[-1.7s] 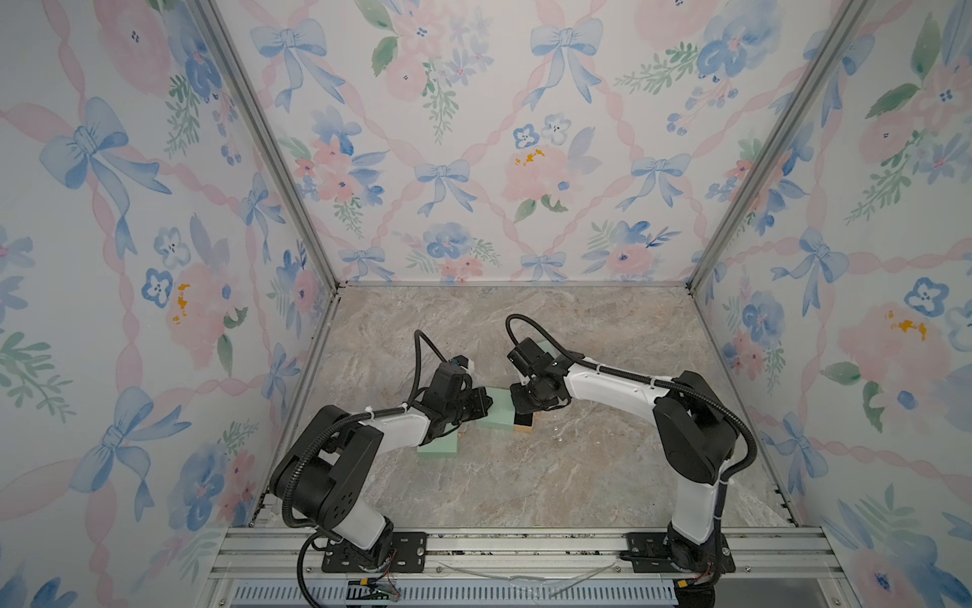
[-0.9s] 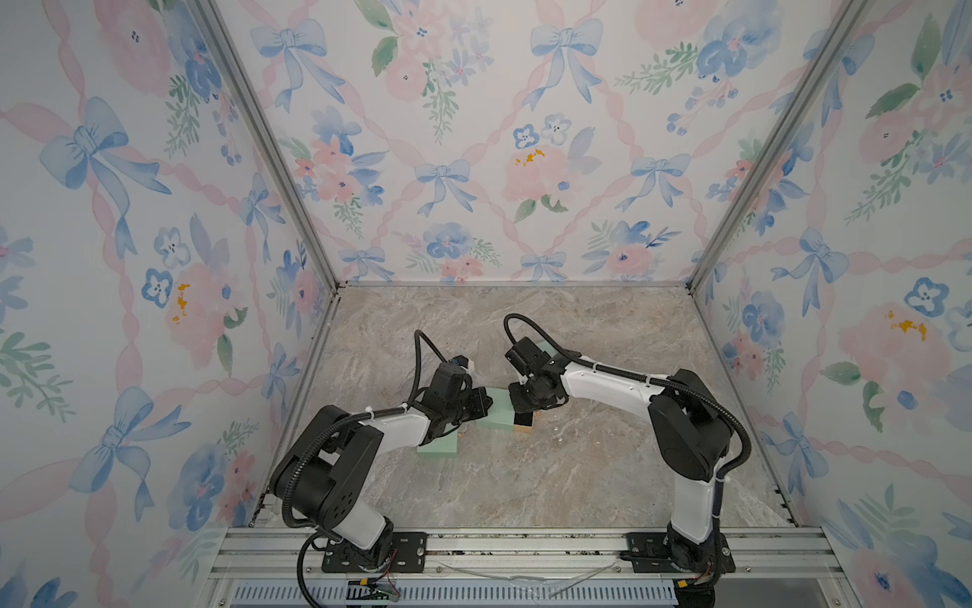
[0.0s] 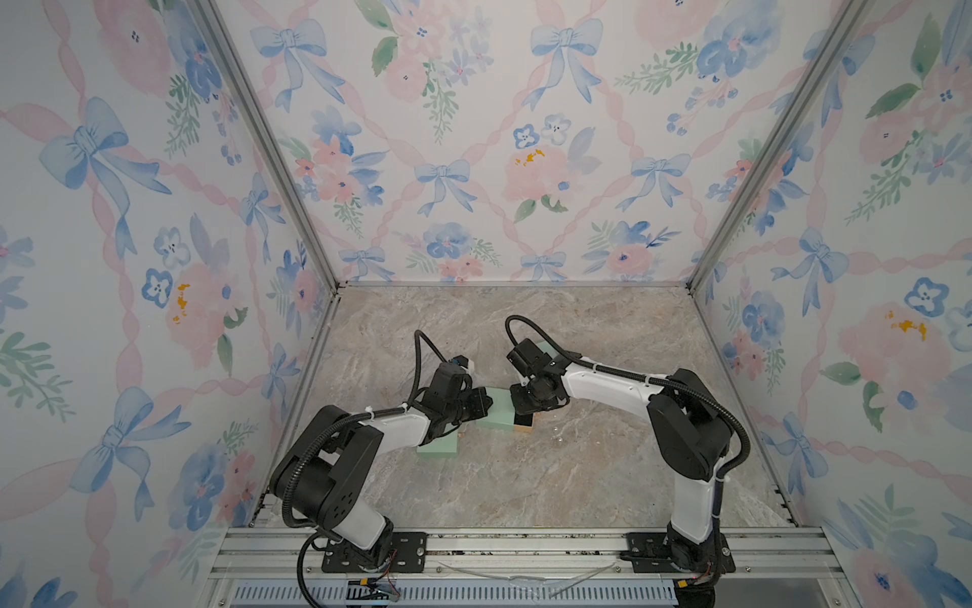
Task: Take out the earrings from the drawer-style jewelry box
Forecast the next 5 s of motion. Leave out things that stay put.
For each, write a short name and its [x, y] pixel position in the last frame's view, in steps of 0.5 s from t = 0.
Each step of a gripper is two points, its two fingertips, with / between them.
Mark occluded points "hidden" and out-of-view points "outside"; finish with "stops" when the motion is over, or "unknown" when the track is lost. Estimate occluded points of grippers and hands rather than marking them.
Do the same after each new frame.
right gripper: [518, 410]/[516, 406] [519, 410]/[517, 405] [519, 410]/[518, 404] [520, 410]/[519, 403] [528, 408]/[527, 400] [549, 404]/[548, 397] [558, 406]/[558, 401] [556, 408]/[556, 403] [555, 406]/[555, 402] [548, 409]/[548, 404] [536, 414]/[536, 410]

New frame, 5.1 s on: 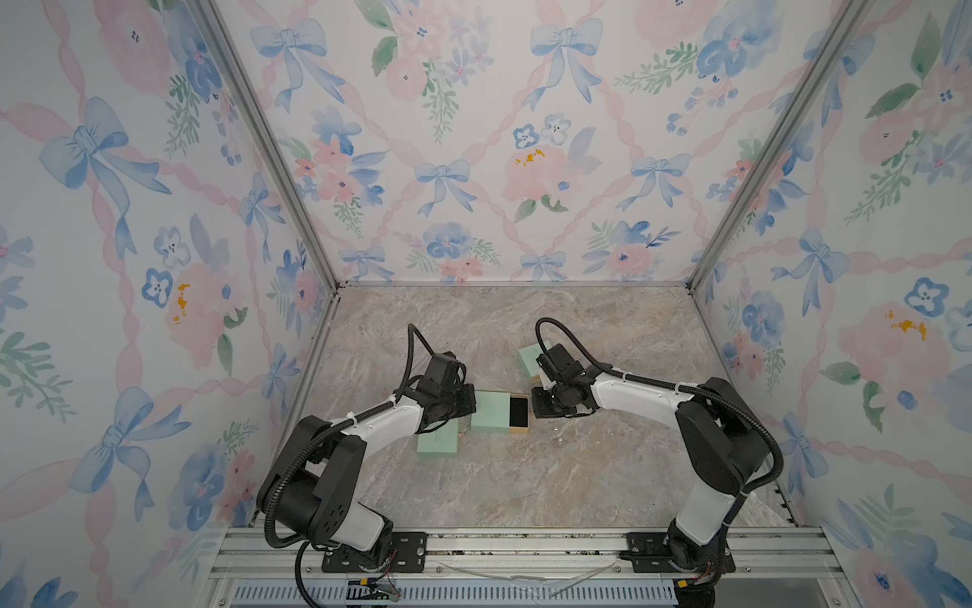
mint green drawer-style jewelry box: [500, 412] [500, 412] [498, 411] [495, 410] [490, 407] [484, 402] [477, 398] [467, 400] [460, 402] stops
left gripper: [474, 398]/[472, 410] [474, 398]/[472, 410] [475, 398]/[473, 410] [475, 398]/[474, 410] [474, 396]/[472, 408] [470, 389]/[467, 401] [465, 383]/[462, 396] [456, 387]/[454, 399] [449, 391]/[447, 404] stops
right gripper: [535, 415]/[535, 410] [534, 416]/[533, 411] [529, 417]/[528, 413] [520, 415]/[519, 410] [511, 409]/[510, 405] [504, 406]/[504, 401] [497, 403]/[497, 398] [488, 405]/[488, 400] stops

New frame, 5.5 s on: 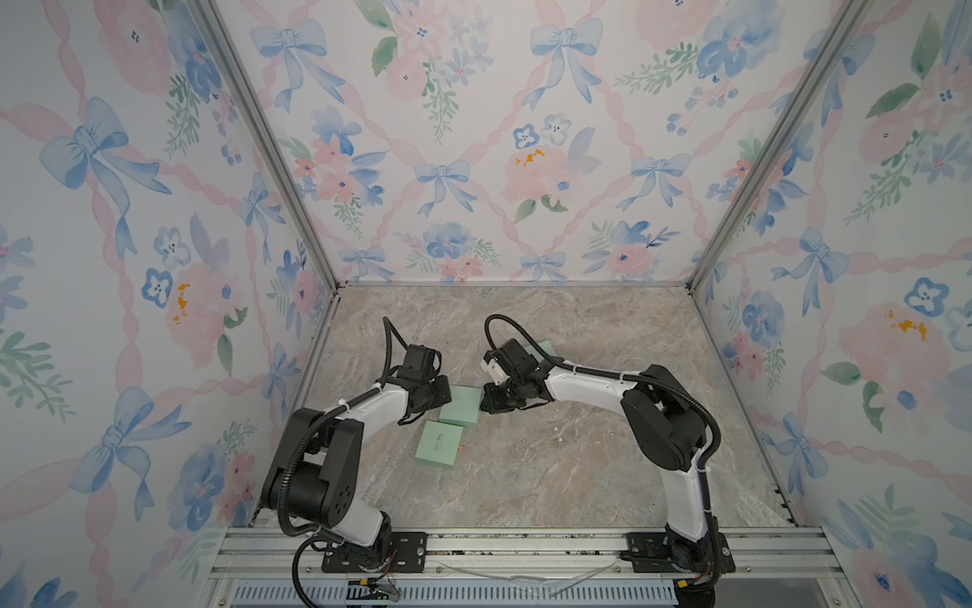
mint green drawer-style jewelry box: [541, 362] [541, 362] [541, 362] [541, 362] [541, 362] [541, 362] [539, 362] [529, 369] [517, 386] [511, 396] [507, 403]
left gripper: [448, 389]/[447, 401] [447, 386]/[445, 398] [447, 382]/[447, 394] [456, 383]/[456, 395] [468, 384]/[466, 396] [477, 386]/[475, 398] stops
right gripper: [480, 410]/[480, 406] [480, 415]/[480, 410] [477, 420]/[477, 415] [506, 393]/[505, 388] [539, 362]/[538, 358] [548, 350]/[547, 345] [542, 347]/[540, 343] [530, 353]/[528, 349] [515, 372]/[513, 368] [508, 383]/[507, 378] [505, 389]/[504, 384]

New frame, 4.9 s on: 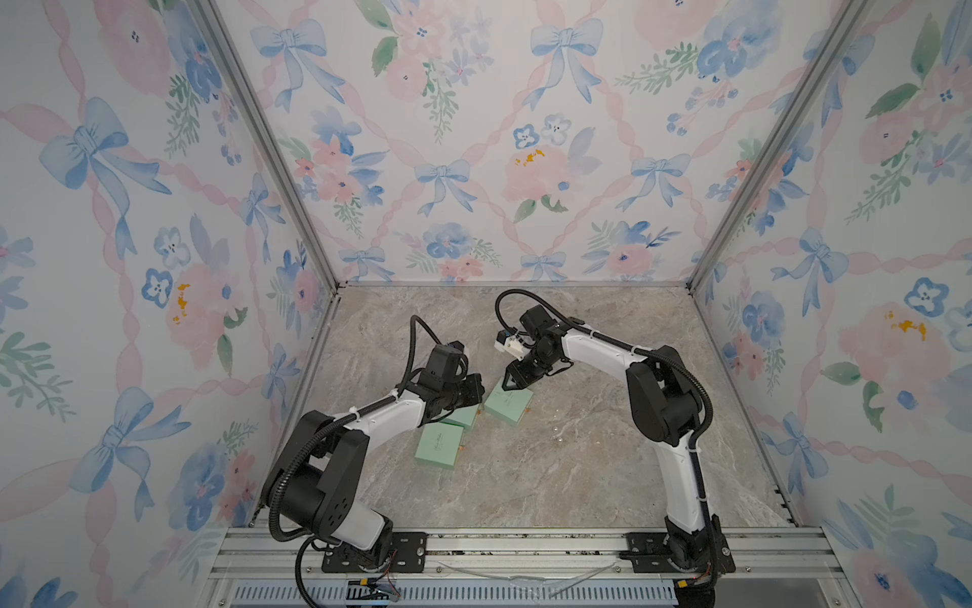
right gripper: [504, 389]/[503, 385] [512, 388]/[510, 383] [520, 394]/[517, 389] [516, 408]/[514, 404] [519, 416]/[517, 412] [522, 419]/[520, 414] [522, 421]/[521, 417] [522, 420]/[521, 415] [522, 412]/[521, 407] [522, 403]/[521, 398] [521, 397]/[519, 392]

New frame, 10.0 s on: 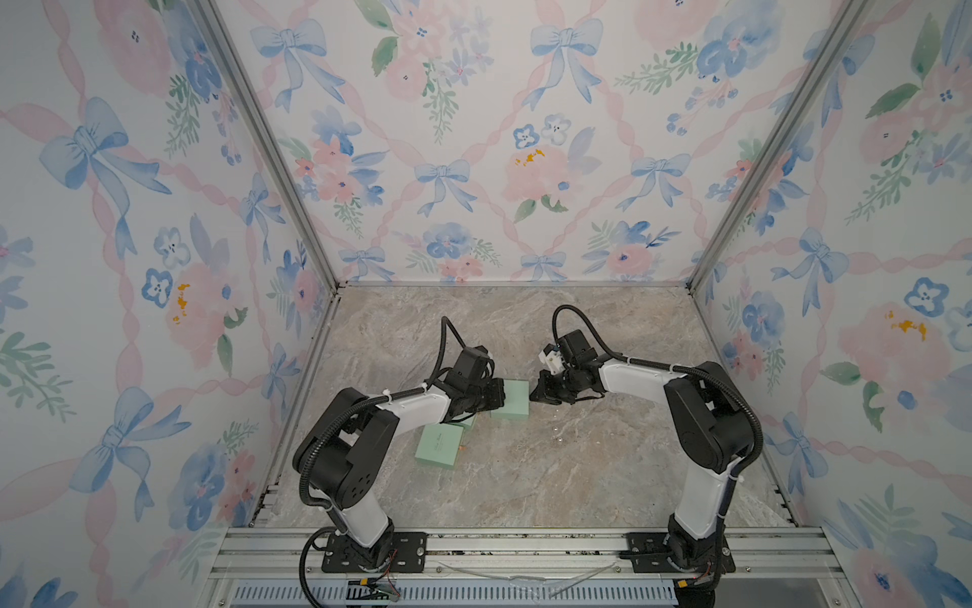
right gripper: [528, 400]/[528, 397] [532, 400]/[532, 397] [535, 400]/[535, 397] [540, 400]/[540, 397] [545, 401]/[545, 398] [547, 401]/[547, 398] [548, 401]/[548, 397] [550, 397]/[550, 392] [545, 393]/[545, 387] [539, 398]/[539, 391] [535, 401]/[535, 393]

